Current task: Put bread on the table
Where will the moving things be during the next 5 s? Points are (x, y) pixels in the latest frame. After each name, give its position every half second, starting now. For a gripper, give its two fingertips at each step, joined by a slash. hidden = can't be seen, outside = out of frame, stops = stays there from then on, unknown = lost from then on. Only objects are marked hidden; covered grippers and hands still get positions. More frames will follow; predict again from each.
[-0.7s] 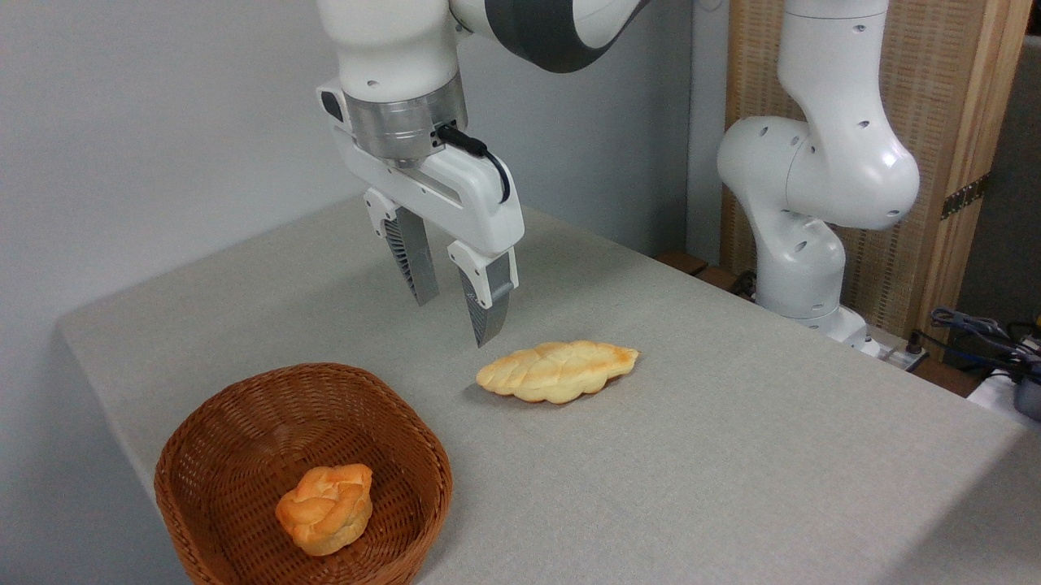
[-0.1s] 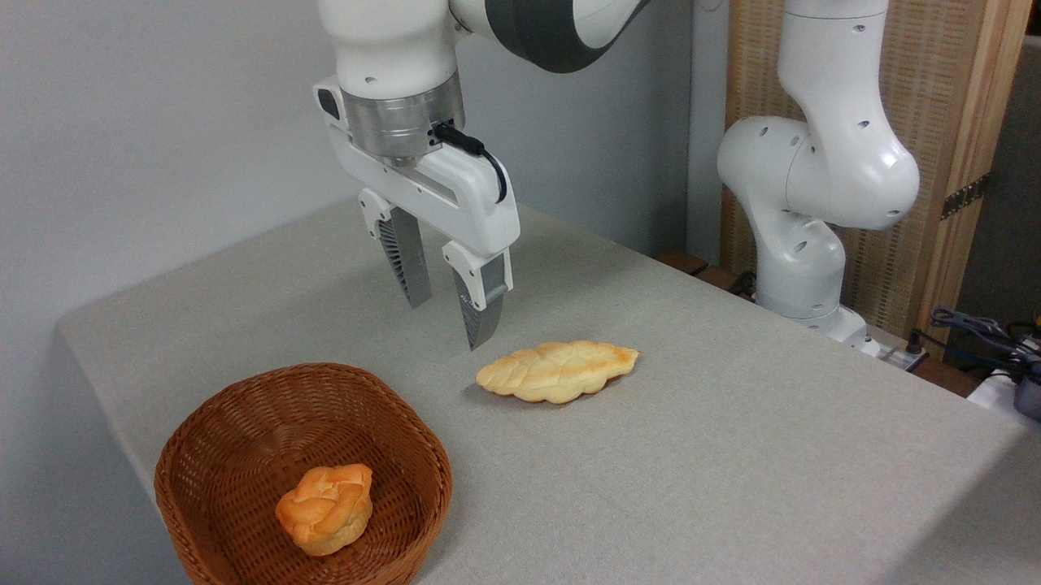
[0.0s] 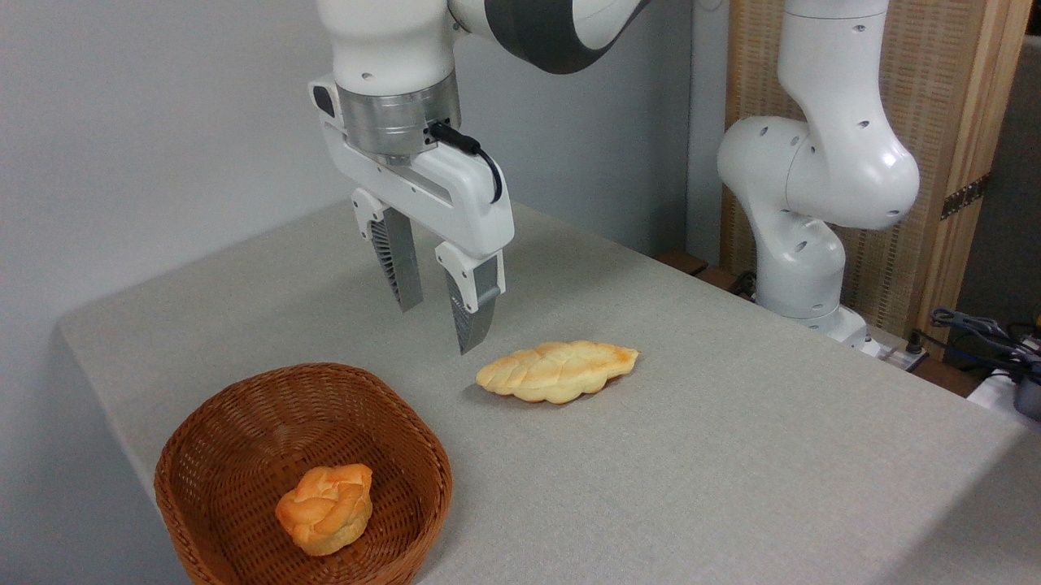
round orange bread roll: (325, 509) (325, 509) (325, 509) (325, 509) (320, 504) (321, 506) (335, 501) (393, 427) (498, 408) (574, 435) (577, 437)
robot gripper: (405, 312)/(462, 354) (356, 358)/(413, 405) (323, 411)/(377, 461) (311, 476)/(360, 525) (307, 491)/(353, 543) (309, 496)/(350, 541) (328, 493)/(348, 511) (383, 412)/(404, 431) (451, 365)/(477, 385) (473, 362)/(515, 391) (419, 346)/(471, 385)

